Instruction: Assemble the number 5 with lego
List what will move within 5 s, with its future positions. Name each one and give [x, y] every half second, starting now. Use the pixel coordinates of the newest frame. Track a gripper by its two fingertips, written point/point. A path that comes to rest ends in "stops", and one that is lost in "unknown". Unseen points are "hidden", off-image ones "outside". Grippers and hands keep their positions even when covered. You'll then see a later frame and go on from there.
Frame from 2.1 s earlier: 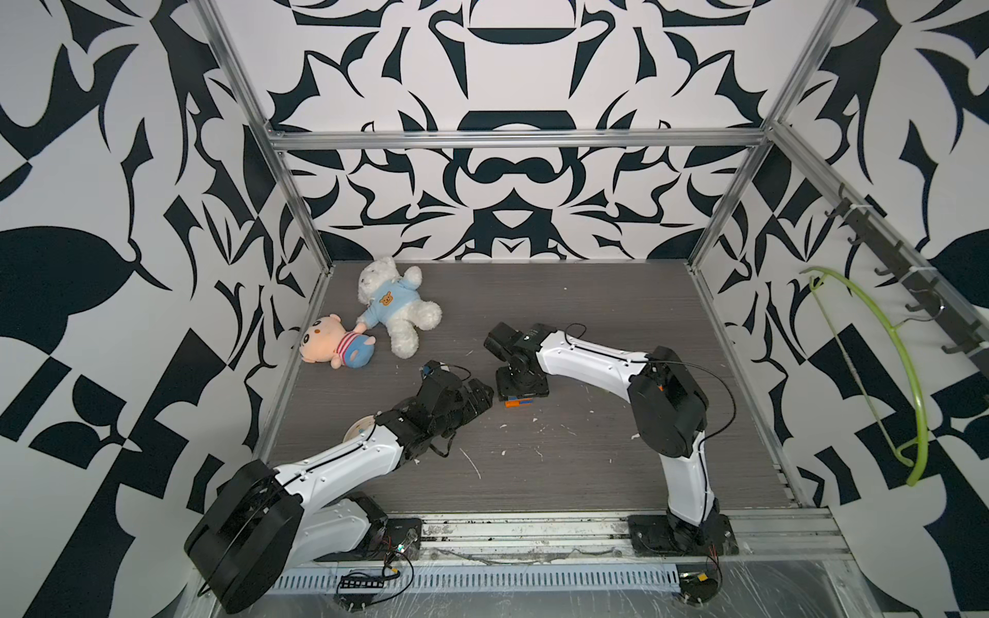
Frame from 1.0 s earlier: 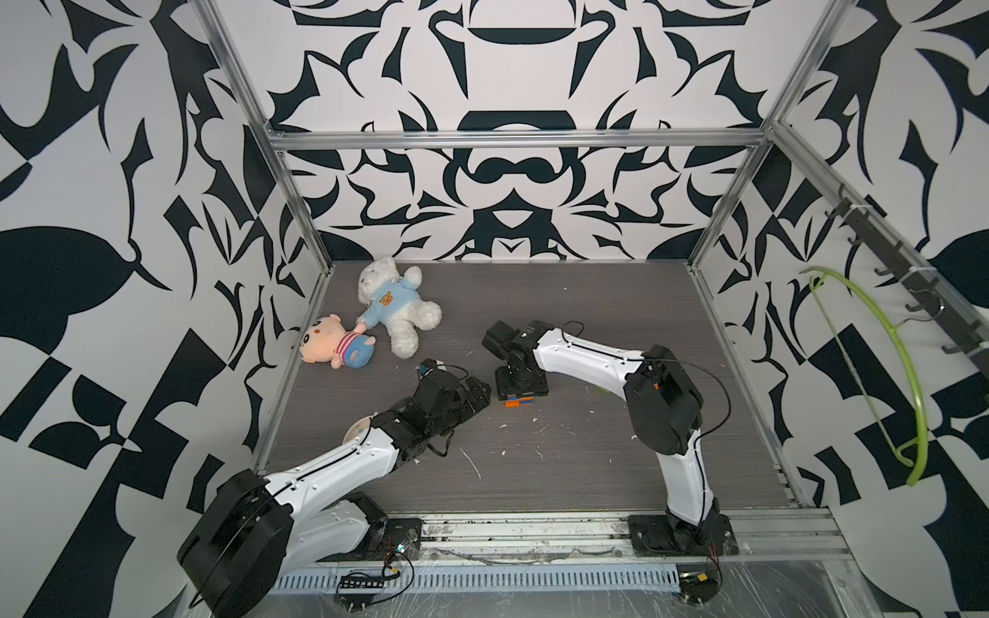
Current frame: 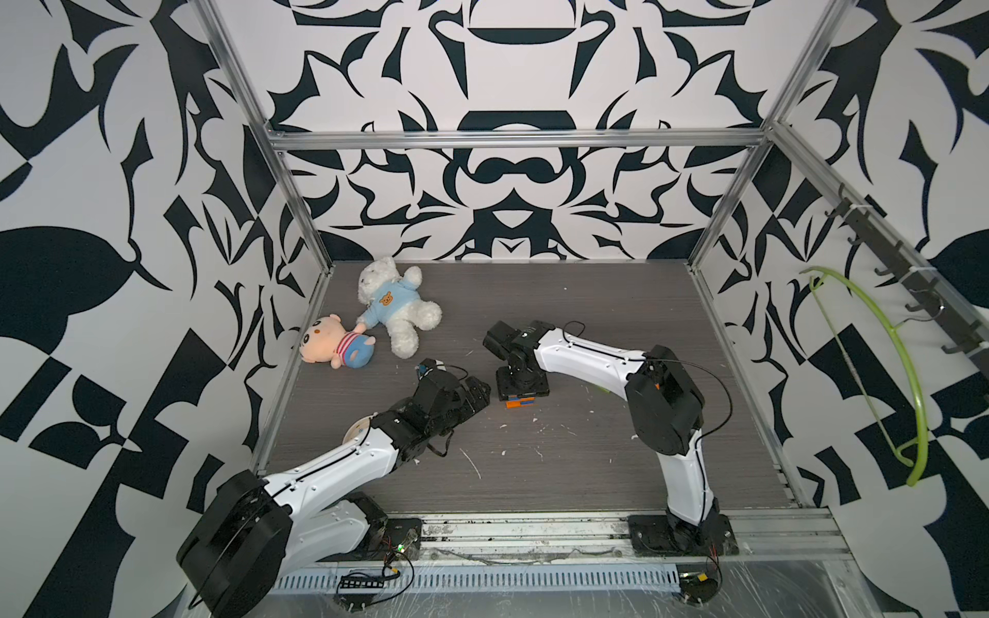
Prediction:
robot's right gripper: [506, 396]/[532, 394] [509, 395]/[536, 393] [511, 400]/[537, 398] [511, 400]/[538, 398] [512, 400]/[538, 398] [512, 400]/[538, 398] [512, 400]/[538, 398] [511, 400]/[538, 398] [508, 401]/[539, 399] [512, 397]/[547, 394] [532, 377]/[566, 372]

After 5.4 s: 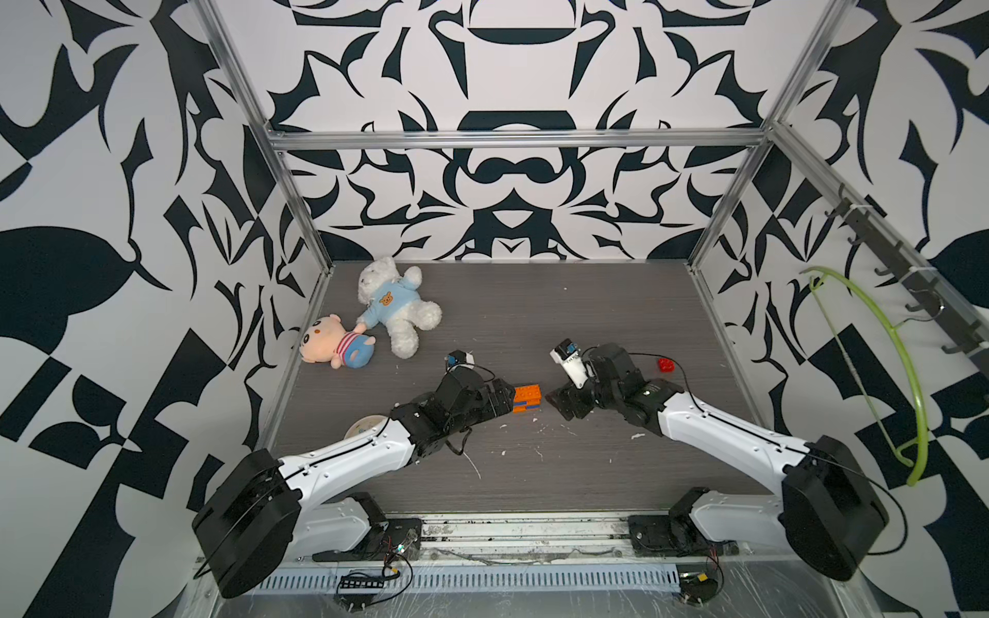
orange and blue lego assembly: [525, 397] [525, 397] [525, 397] [525, 397] [524, 398] [520, 397] [504, 392] [490, 378] stops
robot's left gripper: [480, 402]/[513, 390] [478, 401]/[512, 389] [476, 399]/[510, 387] [472, 398]/[506, 386] [468, 400]/[502, 388] [468, 400]/[502, 388] [456, 395]/[490, 381] [450, 399]/[485, 384] stops
robot's right gripper: [547, 397]/[569, 378] [540, 416]/[551, 391] [539, 410]/[548, 384] [536, 416]/[542, 389] [526, 410]/[530, 389] [523, 409]/[525, 396] [505, 403]/[508, 393] [487, 393]/[492, 386] [483, 393]/[490, 386] [487, 388]/[496, 381] [490, 383]/[504, 375]

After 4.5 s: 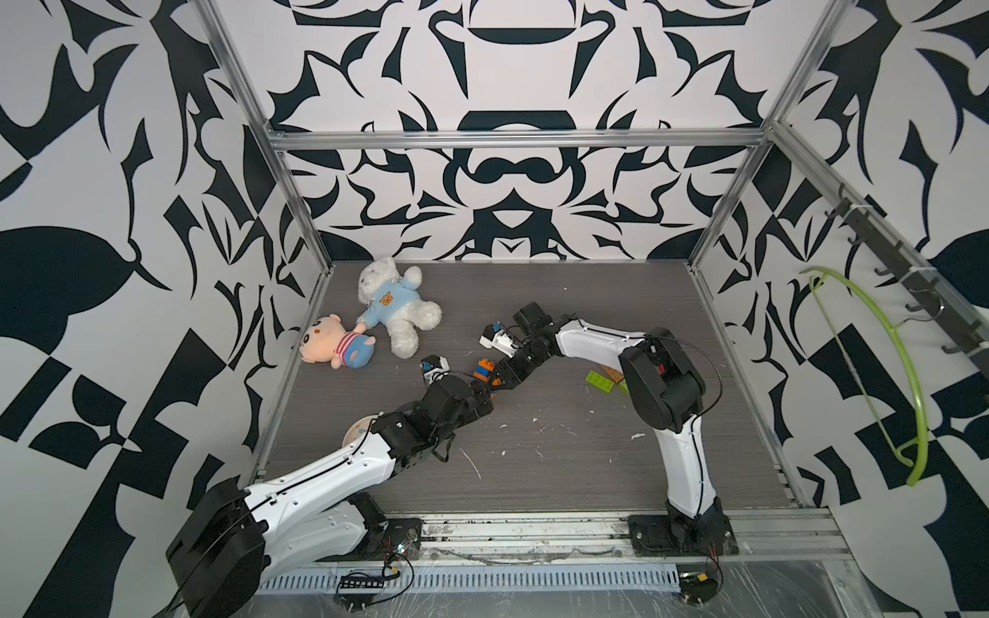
long lime green lego brick: [600, 382] [600, 382] [600, 382] [600, 382] [600, 382] [600, 382] [600, 382] [599, 382] [588, 391] [562, 409] [557, 412]
robot's left gripper: [454, 403]/[489, 388] [455, 403]/[490, 389] [461, 400]/[496, 387] [499, 392]/[535, 385] [534, 388]/[571, 385] [535, 387]/[572, 385] [533, 386]/[570, 384] [533, 386]/[570, 384] [523, 390]/[560, 386] [488, 396]/[525, 389] [478, 395]/[516, 385]
robot's right gripper: [487, 388]/[495, 381] [490, 384]/[503, 376] [519, 370]/[540, 362] [596, 356]/[634, 362] [599, 370]/[630, 380] [580, 379]/[616, 390] [581, 378]/[614, 390] [586, 380]/[612, 388] [574, 389]/[599, 392] [546, 410]/[572, 407] [534, 421]/[560, 417]

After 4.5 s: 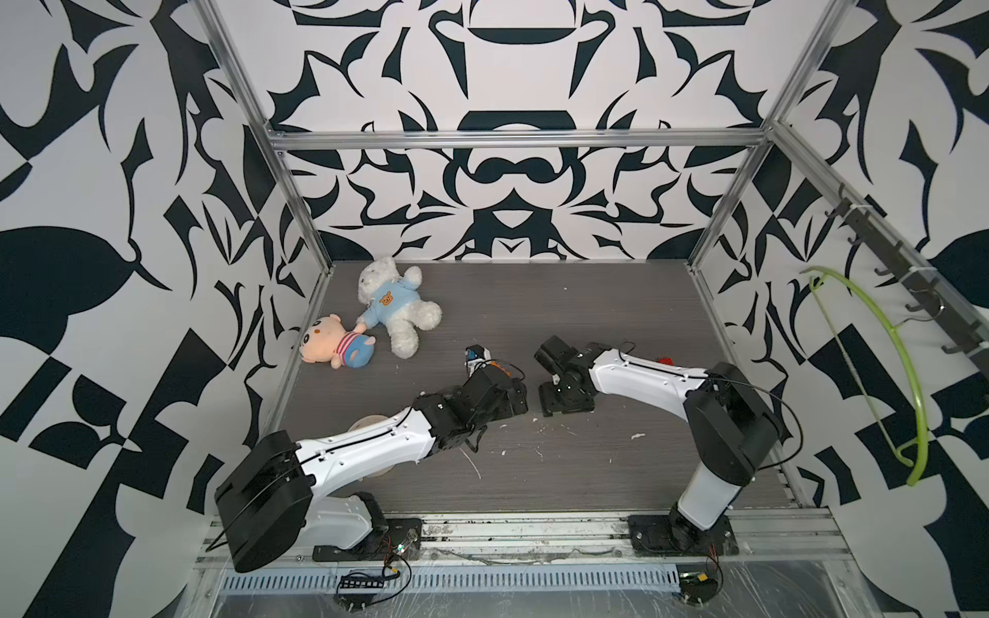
robot's left gripper: [488, 397]/[525, 389] [478, 395]/[516, 385] [478, 395]/[516, 385] [477, 394]/[515, 385] [497, 391]/[535, 385] [560, 391]/[598, 391] [582, 398]/[618, 400] stops
robot's right gripper: [546, 410]/[572, 407] [534, 421]/[560, 416] [533, 420]/[560, 416] [529, 420]/[563, 415] [566, 377]/[603, 380] [608, 367]/[641, 379] [606, 373]/[634, 382] [604, 382]/[626, 387] stops

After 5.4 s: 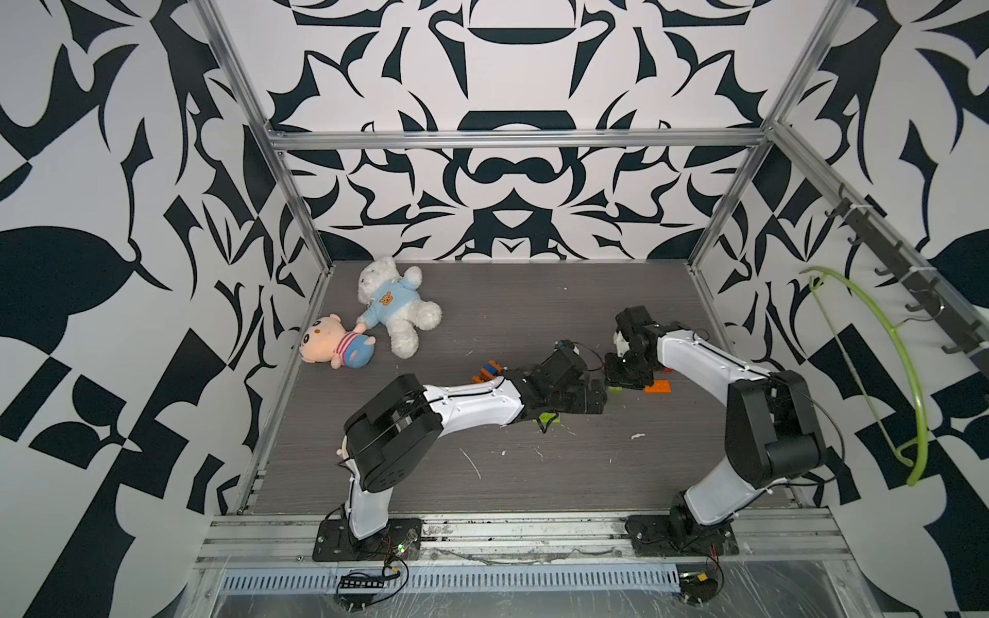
robot's left gripper: [568, 397]/[606, 398] [520, 399]/[558, 395] [487, 406]/[524, 396] stops
robot's right gripper: [606, 383]/[619, 385] [575, 397]/[588, 397] [552, 414]/[565, 413] [546, 412]/[559, 411] stops

